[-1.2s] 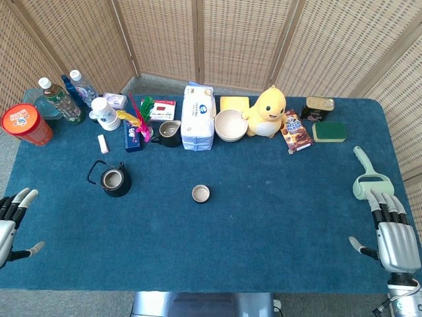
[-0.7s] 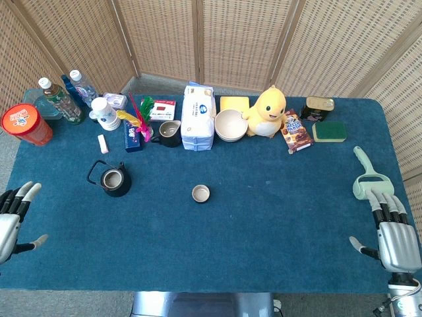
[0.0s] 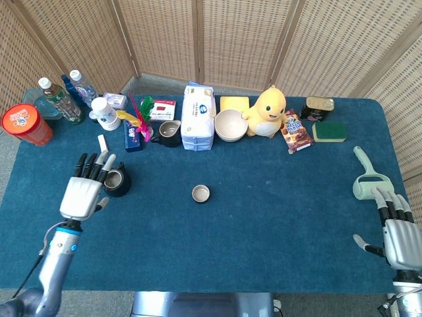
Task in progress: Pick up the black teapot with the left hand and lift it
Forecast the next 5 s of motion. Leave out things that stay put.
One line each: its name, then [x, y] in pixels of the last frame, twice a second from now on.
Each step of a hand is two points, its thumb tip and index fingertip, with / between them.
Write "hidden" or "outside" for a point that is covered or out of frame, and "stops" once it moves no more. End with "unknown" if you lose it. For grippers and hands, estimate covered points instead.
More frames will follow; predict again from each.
black teapot: [113, 180] [113, 180] [113, 179] [109, 172] [105, 166] [104, 166] [104, 166] [104, 166] [104, 166] [105, 166] [109, 166]
left robot hand: [108, 199]/[114, 155] [122, 197]/[132, 156] [119, 192]/[127, 152] [111, 184]/[117, 144] [90, 174]/[89, 131] [78, 168]/[71, 124] [80, 167]/[67, 123] [94, 165]/[81, 127] [100, 159]/[92, 130] [104, 154]/[102, 138] [109, 154]/[109, 145]
right robot hand: [354, 236]/[373, 189] [355, 235]/[374, 188] [353, 236]/[372, 190] [350, 239]/[368, 192] [349, 239]/[367, 192] [347, 240]/[364, 192] [346, 240]/[362, 193] [346, 238]/[363, 191] [347, 236]/[364, 190] [349, 234]/[367, 189] [349, 234]/[368, 189]

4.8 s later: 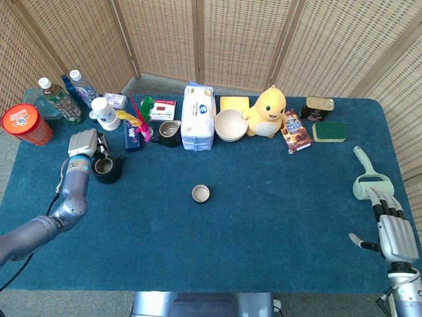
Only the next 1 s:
black teapot: [106, 167] [112, 164] [130, 168]
left robot hand: [107, 152]/[105, 142] [111, 157]/[115, 149] [129, 164]/[135, 158]

